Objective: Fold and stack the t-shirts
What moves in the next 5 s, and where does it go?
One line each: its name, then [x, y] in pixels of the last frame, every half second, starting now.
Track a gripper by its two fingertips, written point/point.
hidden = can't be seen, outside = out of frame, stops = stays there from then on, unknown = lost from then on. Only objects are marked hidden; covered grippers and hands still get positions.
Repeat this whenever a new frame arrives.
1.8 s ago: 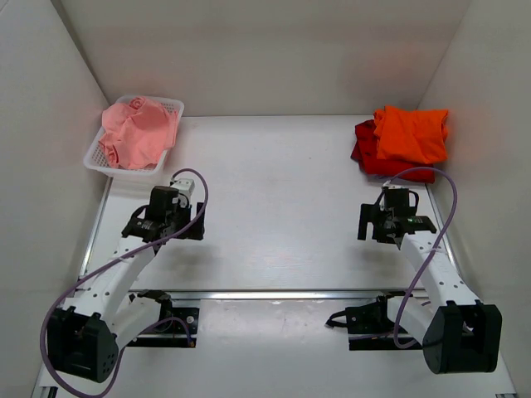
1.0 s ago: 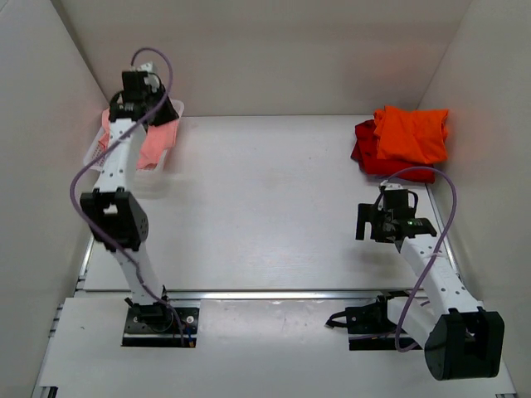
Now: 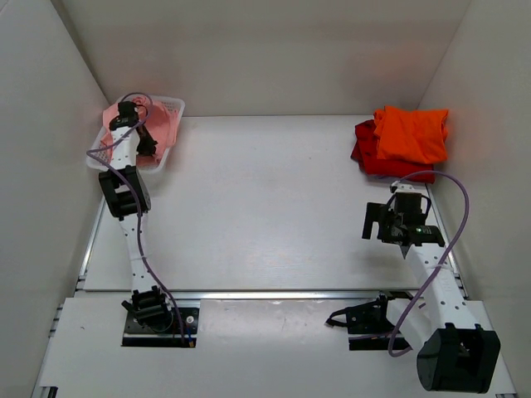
pink t-shirt: [139, 132] [149, 133] [187, 170] [230, 214] [260, 240] [265, 222] [277, 194] [270, 203] [267, 206] [268, 206] [264, 200]
robot's left gripper: [153, 154]/[153, 154] [153, 111]/[153, 111] [237, 102]/[237, 102] [225, 200]/[233, 194] [227, 191]/[238, 187] [238, 205]/[238, 205] [245, 106]/[245, 106] [202, 148]/[208, 138] [230, 254]/[242, 249] [230, 249]/[233, 248] [221, 225]/[221, 225]
robot's right gripper: [367, 231]/[399, 236] [366, 231]/[399, 235] [367, 229]/[400, 233] [339, 232]/[370, 232] [277, 259]/[298, 250] [265, 260]/[267, 259] [320, 138]/[323, 138] [244, 252]/[262, 234] [309, 191]/[333, 191] [317, 179]/[339, 183] [332, 174]/[334, 175]

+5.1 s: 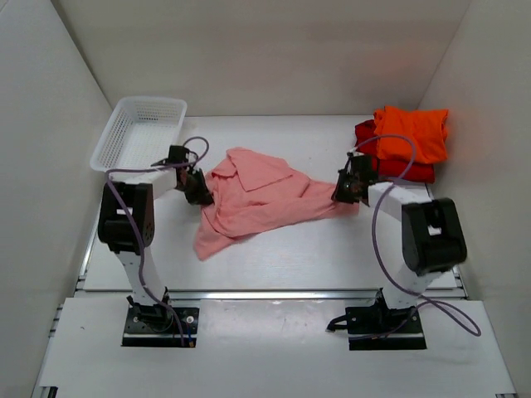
pink t-shirt: [262, 198] [257, 208] [253, 214] [257, 205] [263, 193] [266, 191] [280, 175] [276, 178] [274, 200] [276, 173] [274, 186]
robot's left gripper: [215, 203]/[215, 203] [208, 215]/[215, 211] [188, 231]/[200, 227] [195, 225]/[205, 222] [191, 206]/[207, 202] [199, 229]/[199, 229] [193, 165]/[193, 165] [151, 106]/[151, 106] [196, 89]/[196, 89] [155, 52]/[155, 52] [204, 233]/[204, 233]
robot's right gripper: [332, 197]/[334, 198] [334, 198]/[351, 201] [329, 212]/[348, 216] [333, 207]/[340, 209] [340, 195]/[344, 196] [338, 198]/[341, 198] [356, 176]/[359, 176] [404, 145]/[406, 146] [340, 131]/[342, 131] [387, 80]/[390, 81] [349, 229]/[351, 230]

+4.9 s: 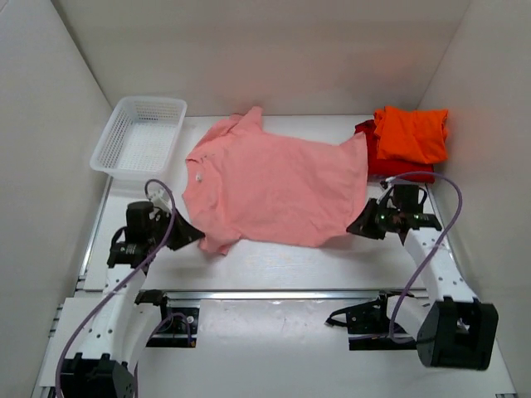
pink t-shirt: [275, 184] [273, 199] [271, 199] [269, 192] [269, 190] [269, 190] [270, 193] [269, 204] [269, 209] stops
robot's left gripper: [204, 233]/[204, 233] [207, 253]/[207, 253] [194, 214]/[194, 214] [193, 190]/[193, 190] [191, 170]/[197, 165] [197, 210]/[203, 205] [201, 218]/[207, 216] [199, 241]/[204, 240] [195, 217]/[202, 214] [204, 170]/[211, 167] [198, 143]/[209, 139]
robot's right gripper: [349, 229]/[351, 230] [354, 255]/[356, 257] [359, 243]/[361, 244] [361, 228]/[363, 230] [365, 206]/[372, 215] [357, 209]/[359, 210] [354, 228]/[356, 229] [369, 235]/[371, 236] [366, 217]/[369, 218] [346, 217]/[350, 219] [348, 225]/[351, 226]

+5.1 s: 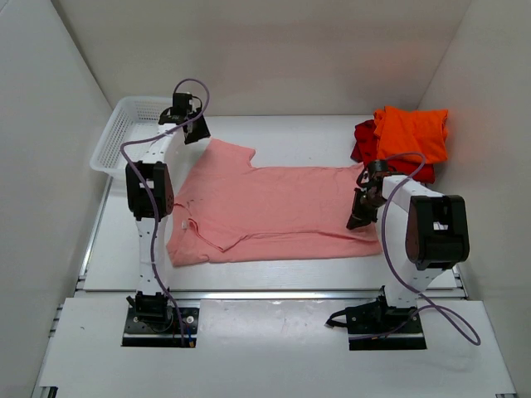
pink t-shirt: [269, 211] [269, 211] [269, 210] [269, 208] [271, 212] [276, 223] [276, 228] [275, 229] [275, 228] [273, 207] [275, 211]
robot's left gripper: [198, 140]/[208, 136] [204, 152]/[216, 149] [211, 155]/[211, 155] [214, 157]/[214, 157] [201, 162]/[201, 162] [192, 197]/[192, 197] [190, 216]/[190, 216] [181, 218]/[187, 216] [216, 239]/[223, 238] [236, 169]/[241, 168] [236, 156]/[240, 154]
robot's right gripper: [349, 226]/[352, 227] [351, 187]/[369, 195] [346, 171]/[363, 178] [351, 170]/[353, 170] [354, 175]/[355, 175] [367, 188]/[369, 189] [369, 202]/[371, 203] [374, 206]/[385, 211] [351, 206]/[353, 207] [318, 246]/[320, 247] [303, 264]/[304, 265]

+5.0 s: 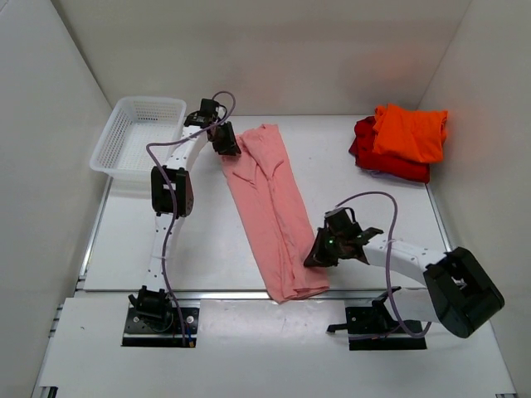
pink t-shirt: [275, 211] [277, 211] [277, 211] [278, 203] [281, 201] [281, 201] [281, 201] [281, 201] [282, 199] [284, 191] [283, 176]
robot's left gripper: [236, 155]/[240, 153] [236, 148]/[241, 145] [235, 187]/[241, 184] [250, 159]/[256, 156] [234, 159]/[241, 156] [221, 265]/[240, 256] [242, 273]/[256, 266] [252, 283]/[252, 283] [250, 282]/[250, 282] [251, 232]/[251, 232] [241, 175]/[255, 165]
robot's right gripper: [305, 262]/[307, 263] [320, 256]/[322, 256] [318, 259]/[320, 259] [294, 264]/[296, 264] [294, 248]/[306, 247] [304, 269]/[319, 271] [297, 275]/[311, 277] [294, 276]/[307, 280] [301, 286]/[303, 286] [305, 251]/[306, 252] [310, 182]/[323, 187]

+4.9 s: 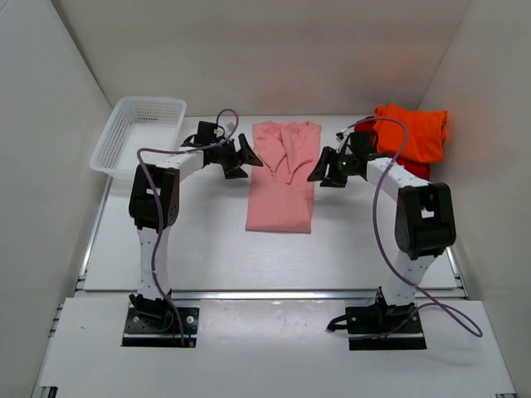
pink t-shirt: [283, 176] [283, 176] [283, 176] [283, 176] [285, 184] [282, 203] [278, 216] stops
robot's left gripper: [248, 176]/[262, 165] [233, 203]/[256, 205] [220, 213]/[242, 219] [234, 217]/[243, 218] [255, 222]/[255, 222] [239, 265]/[244, 266] [234, 230]/[244, 231] [240, 226]/[251, 226] [244, 226]/[254, 226] stops
robot's right gripper: [308, 180]/[319, 185] [309, 211]/[324, 212] [308, 224]/[323, 225] [304, 224]/[317, 226] [299, 229]/[300, 229] [299, 273]/[304, 273] [311, 242]/[319, 245] [303, 234]/[310, 236] [298, 235]/[304, 237] [297, 229]/[304, 230] [299, 224]/[307, 226]

